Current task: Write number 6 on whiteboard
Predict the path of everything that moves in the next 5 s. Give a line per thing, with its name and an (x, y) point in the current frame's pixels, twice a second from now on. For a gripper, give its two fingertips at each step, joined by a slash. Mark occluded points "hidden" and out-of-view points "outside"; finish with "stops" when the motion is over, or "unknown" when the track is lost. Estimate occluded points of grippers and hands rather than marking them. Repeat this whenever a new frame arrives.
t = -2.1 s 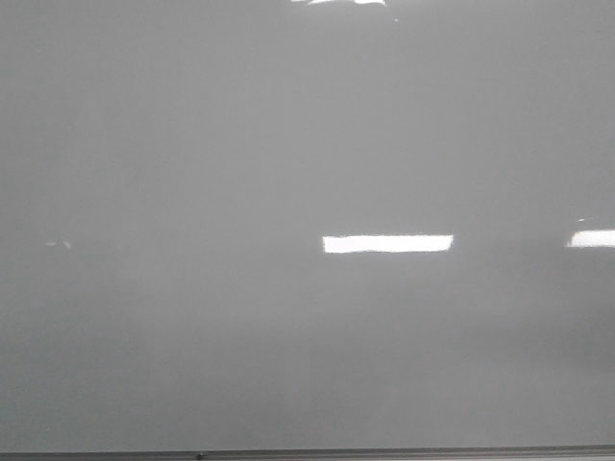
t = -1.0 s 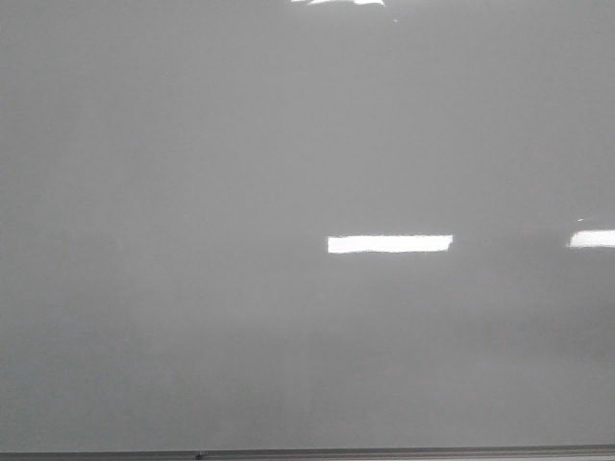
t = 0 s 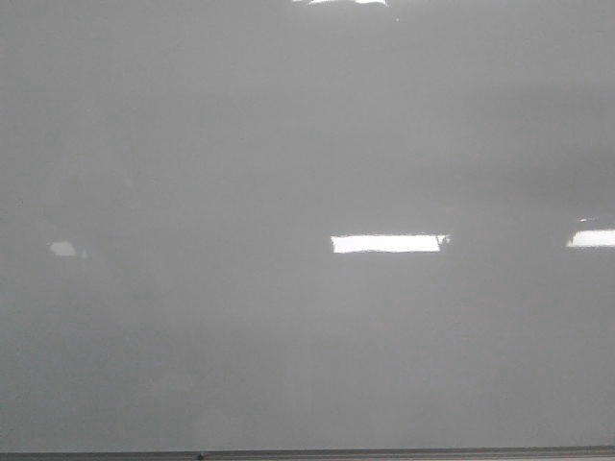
black whiteboard marker with taped grip: hidden hidden hidden hidden hidden hidden (82, 126) (151, 127) (219, 129) (349, 129) (503, 127)
robot's left gripper: outside outside outside outside outside outside (146, 219)/(146, 236) (243, 217)/(241, 239) (267, 200)/(267, 221) (295, 136)/(306, 227) (296, 175)/(298, 187)
robot's right gripper: outside outside outside outside outside outside (581, 184)/(596, 122) (271, 173)/(316, 108) (277, 148)/(293, 127) (414, 174)/(422, 153) (575, 134)/(586, 116)

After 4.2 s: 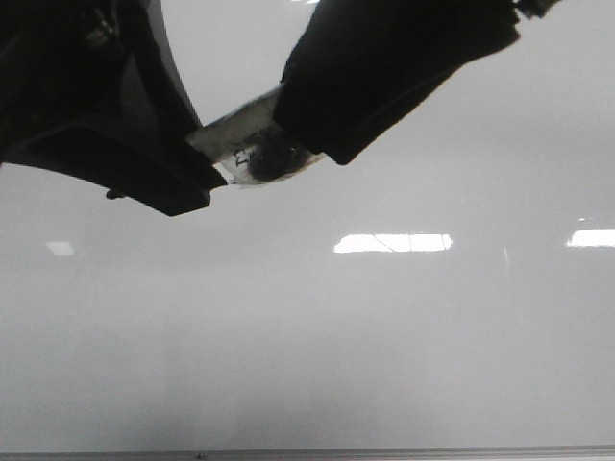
black whiteboard marker with taped grip: (245, 130) (411, 128) (468, 120) (374, 101) (308, 99) (281, 120) (255, 141) (248, 94) (223, 85) (199, 76) (162, 67)
robot's left gripper: (270, 192)/(271, 221) (296, 136)/(307, 226) (296, 174)/(297, 175) (42, 68)/(42, 68) outside outside outside outside (157, 62)/(167, 145) (215, 102)/(224, 156) (217, 123)/(221, 145)
robot's right gripper: (280, 148)/(295, 127) (528, 169)/(537, 149) (575, 134)/(586, 116) (480, 96)/(496, 83) (314, 89)/(332, 79) (274, 231)/(290, 219) (286, 185)/(302, 175) (304, 128)/(317, 112) (277, 137)/(281, 112) (228, 122)/(233, 93) (219, 123)/(238, 67)

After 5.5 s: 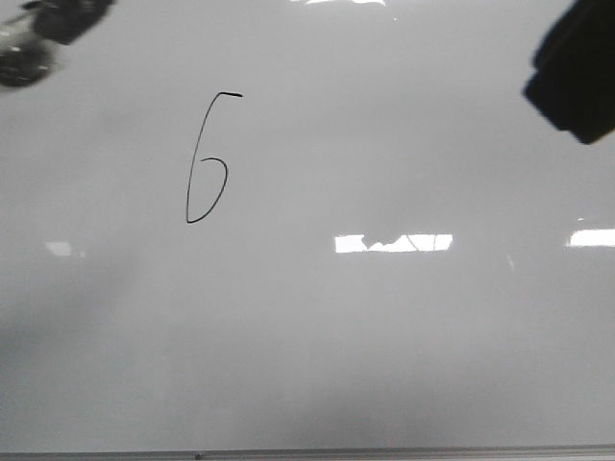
robot's left gripper: outside/(9, 116) outside outside outside outside outside outside outside outside outside outside
robot's right gripper: (564, 111)/(586, 82) outside outside outside outside outside stops

